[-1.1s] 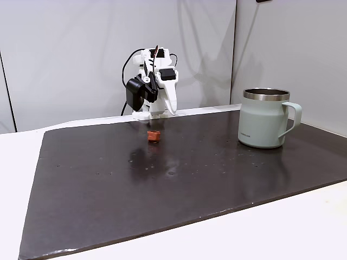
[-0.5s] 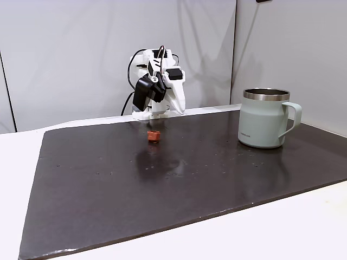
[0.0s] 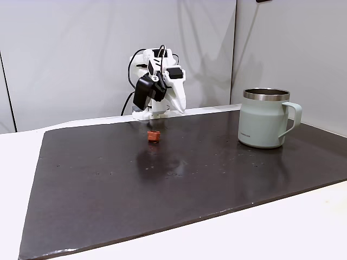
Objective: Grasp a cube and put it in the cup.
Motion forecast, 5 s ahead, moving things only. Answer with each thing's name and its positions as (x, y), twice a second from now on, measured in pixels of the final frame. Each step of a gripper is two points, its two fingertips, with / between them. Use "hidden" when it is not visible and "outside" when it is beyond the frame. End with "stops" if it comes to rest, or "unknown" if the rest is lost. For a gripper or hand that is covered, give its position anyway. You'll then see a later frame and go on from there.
white robot gripper: (183, 112)/(181, 112) (184, 80)/(182, 80) (164, 77)/(163, 79) (157, 91)/(156, 92) (152, 102)/(152, 103) (146, 111)/(151, 109) (144, 120)/(152, 115) (147, 131)/(155, 123) (149, 135)/(156, 127) (151, 139)/(156, 132) (154, 138)/(157, 132)

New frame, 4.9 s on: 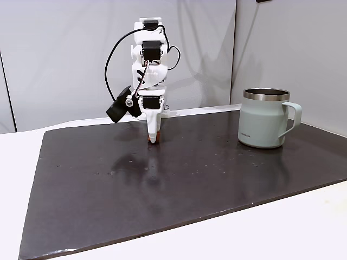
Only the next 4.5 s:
small red-brown cube: (154, 136) (159, 119) (164, 101) (169, 83) (179, 64) (206, 58) (232, 64) (261, 72) hidden hidden
white robot gripper: (153, 142)/(157, 135) (159, 123)/(161, 118) (165, 104)/(164, 101) (172, 84)/(169, 83) (183, 64)/(179, 65) (210, 58)/(205, 60) (237, 63)/(230, 65) (268, 71)/(259, 74) (275, 70)/(259, 77) (279, 66)/(260, 76)

